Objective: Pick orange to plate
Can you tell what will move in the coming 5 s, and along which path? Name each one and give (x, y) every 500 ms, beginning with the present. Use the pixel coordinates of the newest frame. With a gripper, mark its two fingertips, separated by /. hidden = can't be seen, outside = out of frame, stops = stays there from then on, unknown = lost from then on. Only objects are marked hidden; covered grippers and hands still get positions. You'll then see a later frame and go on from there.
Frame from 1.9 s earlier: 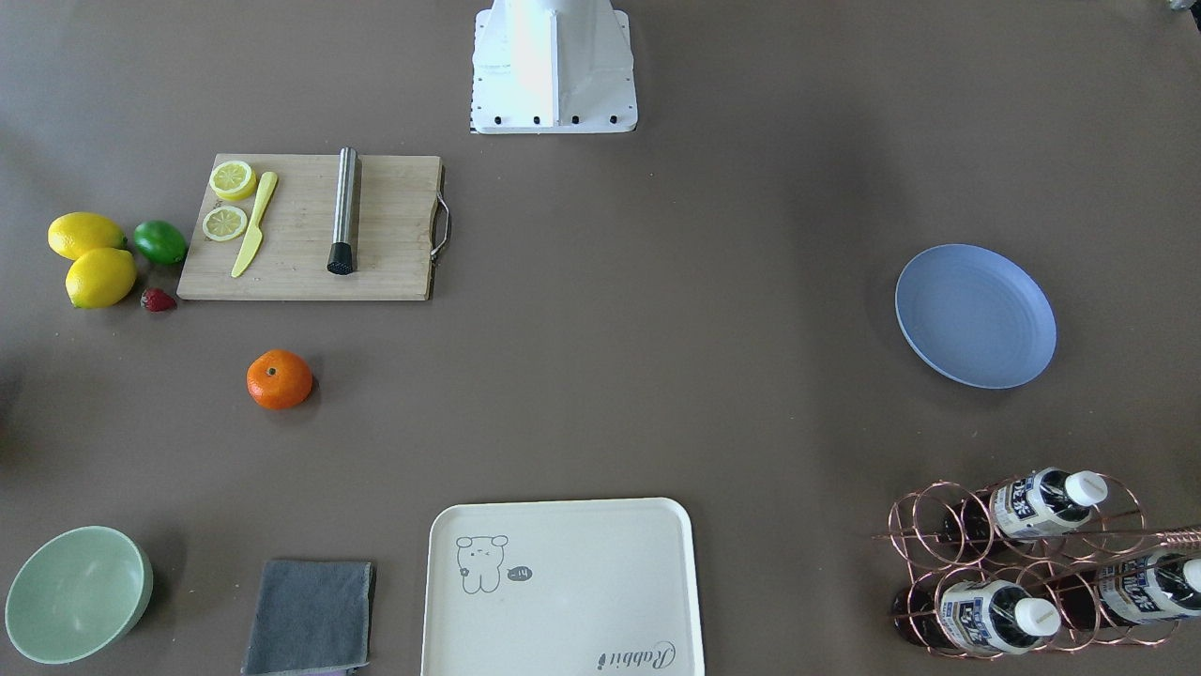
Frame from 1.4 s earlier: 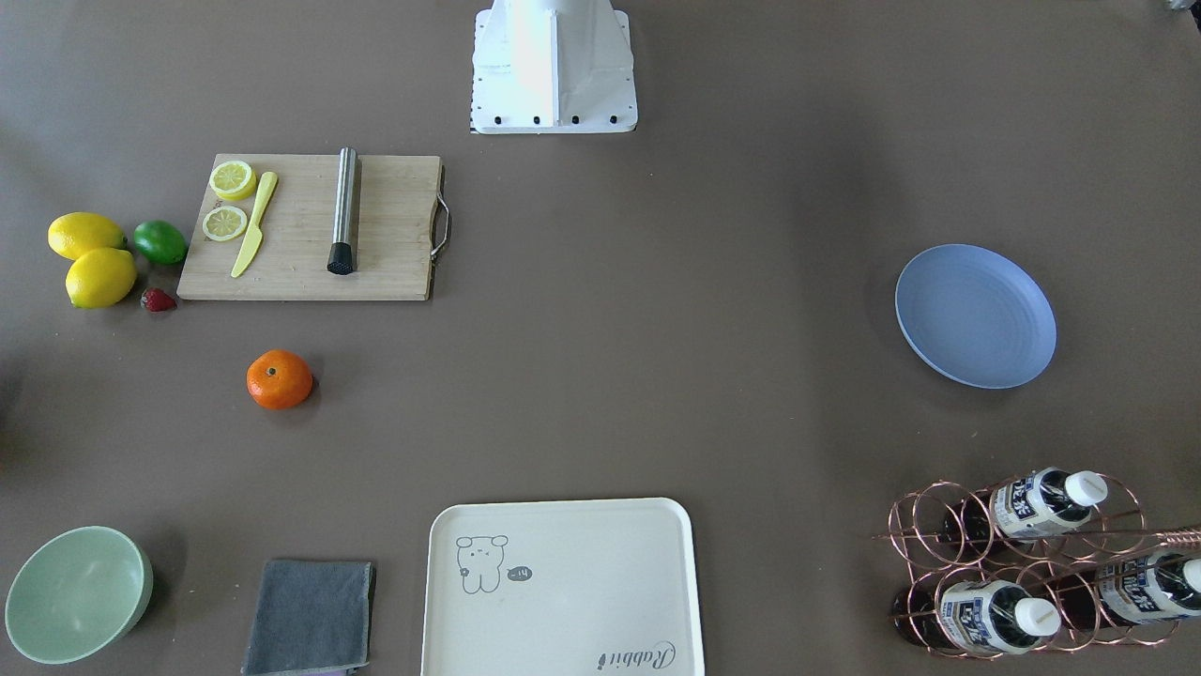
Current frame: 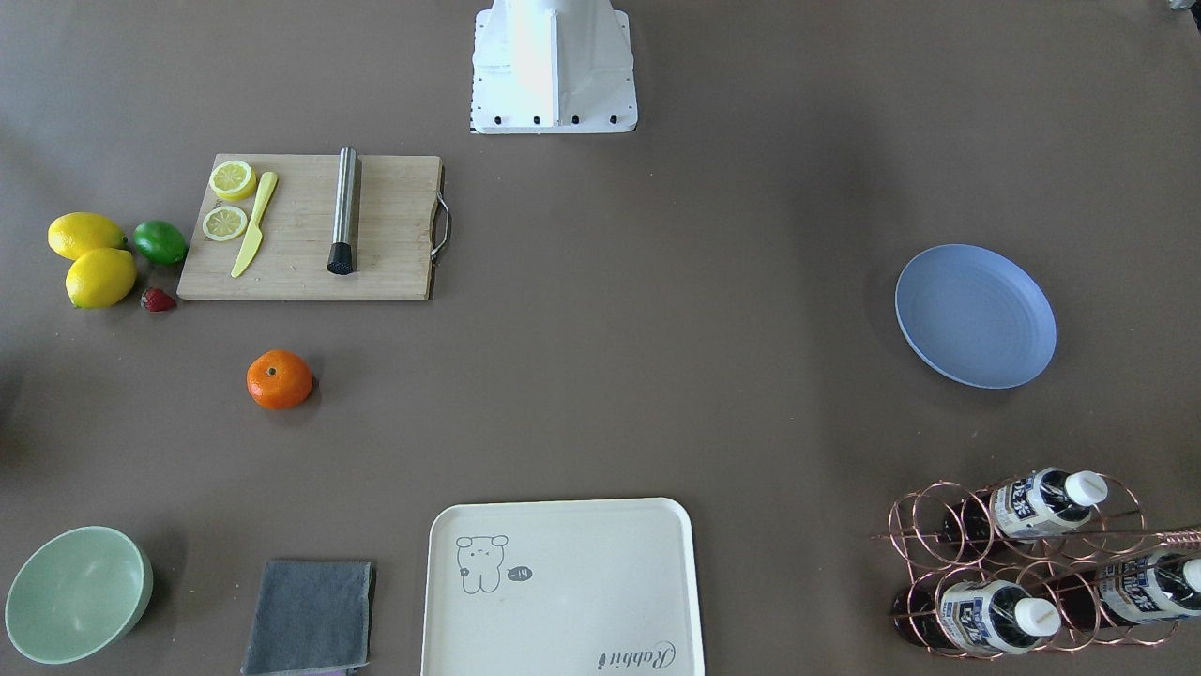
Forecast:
robot's left gripper: outside outside outside outside outside outside outside outside (1196, 308)/(1134, 293) (1136, 316)/(1078, 300) (1093, 325)/(1036, 307)

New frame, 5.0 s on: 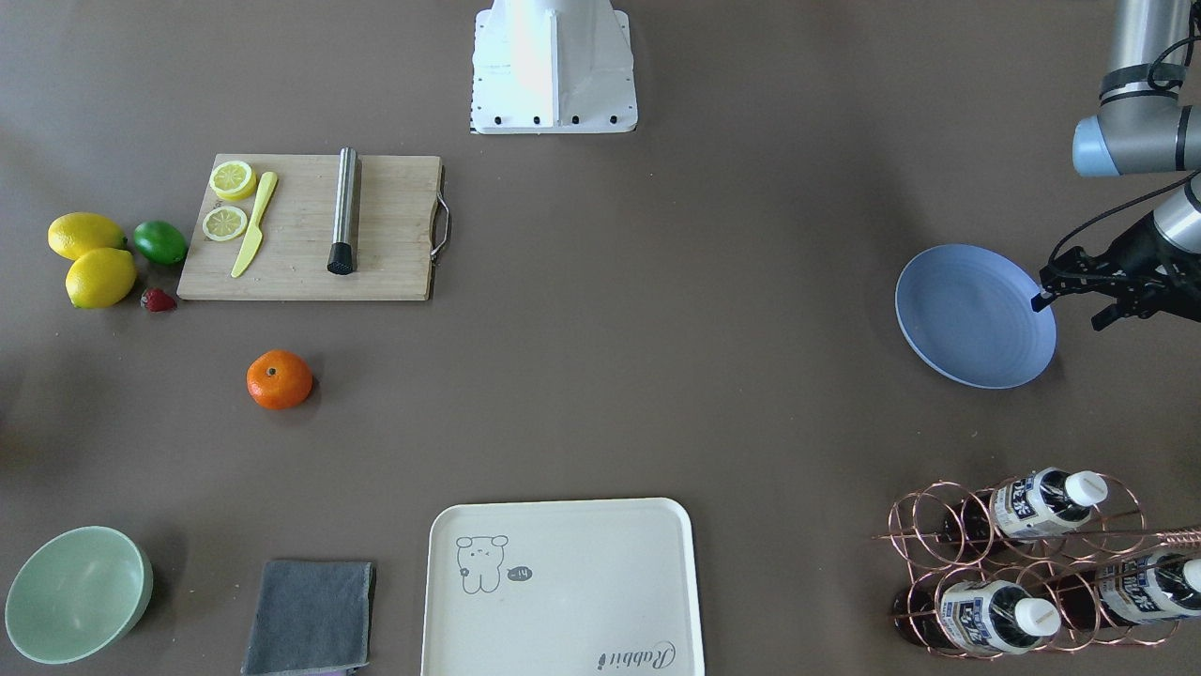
blue plate: (976, 315) (970, 313) (963, 310) (947, 304) (886, 293) (744, 292) (624, 288) (554, 277) (547, 283) stops
robot's left gripper: (1091, 325)/(1034, 307) (1074, 325)/(1019, 307) (1054, 326)/(1023, 315) (1019, 316)/(1017, 316) (978, 303)/(976, 302) (834, 289)/(832, 289) (690, 282)/(688, 282) (632, 267)/(629, 267) (630, 270)/(618, 269) (657, 267)/(597, 262) (660, 267)/(599, 261)
robot's right gripper: outside outside outside outside (44, 352)/outside (127, 360)/(51, 359) (153, 359)/(77, 358) (183, 357)/(108, 356) (215, 355)/(142, 353) (270, 354)/(197, 355) (290, 360)/(220, 360)

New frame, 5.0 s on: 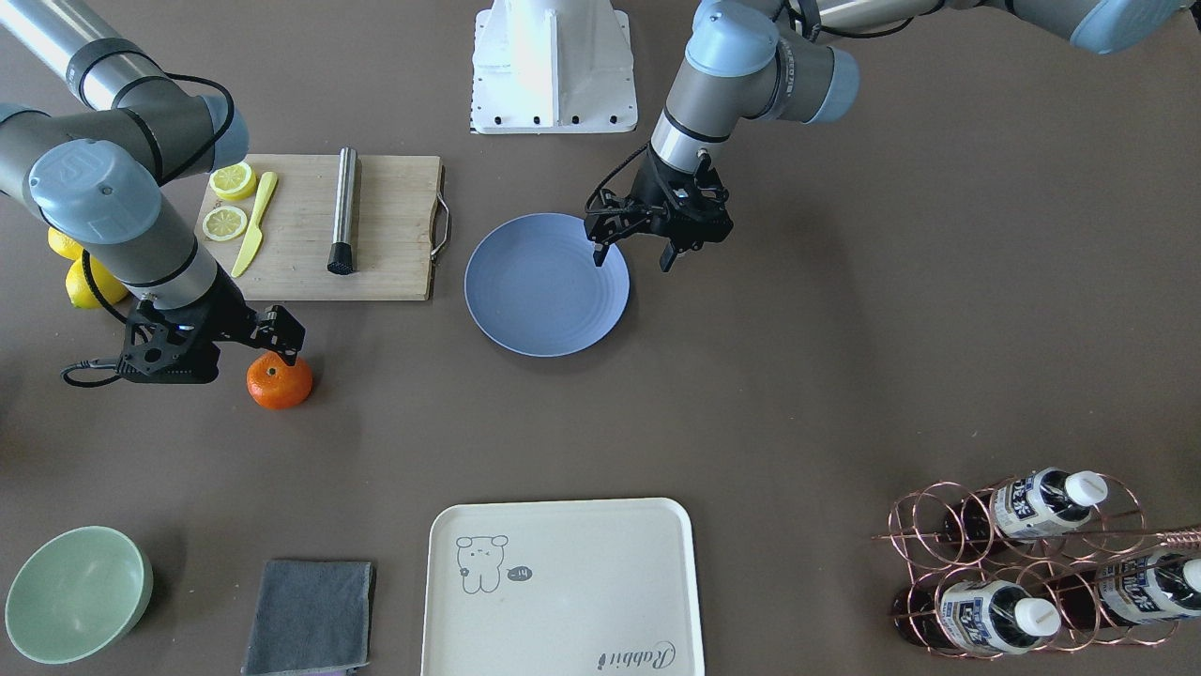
orange: (280, 379) (280, 379) (292, 369) (305, 357) (334, 339) (430, 294) (504, 264) (525, 269) (547, 274) stops
robot's left gripper: (660, 267)/(599, 261) (661, 268)/(601, 262) (662, 269)/(602, 263) (666, 269)/(605, 263) (728, 278)/(659, 265) (821, 278)/(747, 262) (905, 281)/(832, 271) (993, 279)/(917, 269) (1016, 276)/(939, 265) (1053, 272)/(975, 260) outside/(1133, 238)
robot's right gripper: (291, 360)/(220, 360) (305, 368)/(235, 367) (311, 383)/(244, 382) (321, 378)/(267, 378) (364, 342)/(305, 344) (472, 298)/(415, 301) (541, 261)/(488, 264) (564, 270)/(514, 272) (578, 274)/(517, 272) (544, 258)/(476, 254) (395, 269)/(317, 270)

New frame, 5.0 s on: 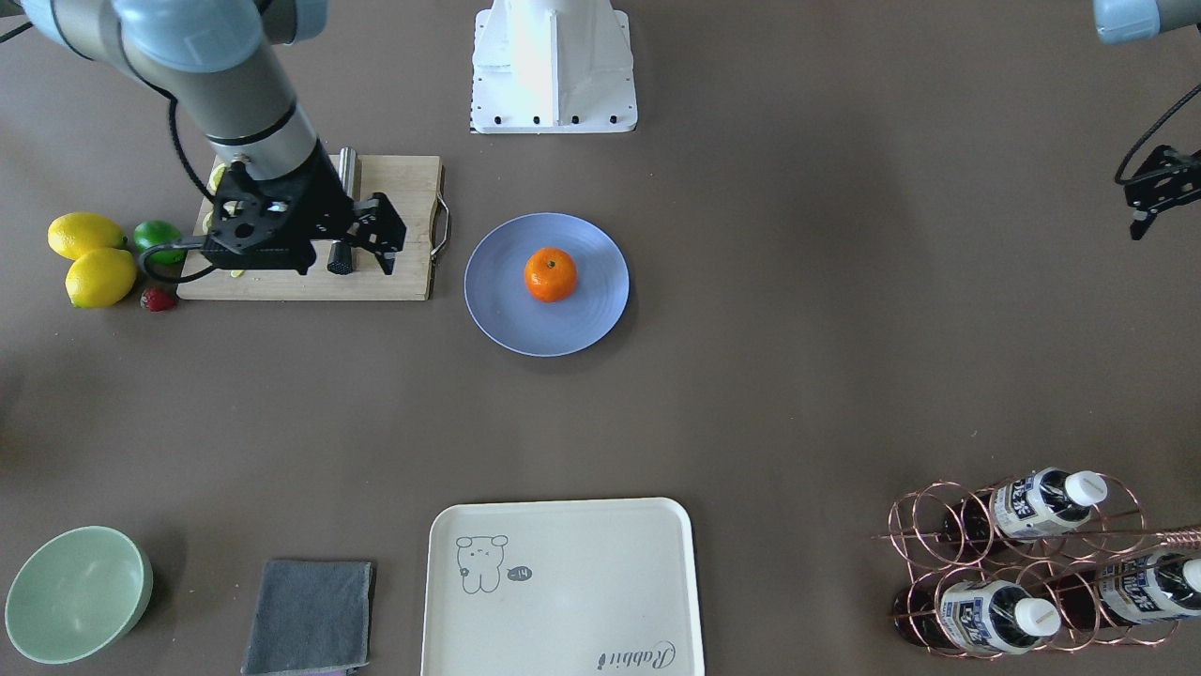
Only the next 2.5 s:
robot's left gripper: outside/(1142, 236) outside outside outside stops
robot's right gripper: (385, 270)/(307, 271) (98, 275)/(9, 287) outside outside outside outside

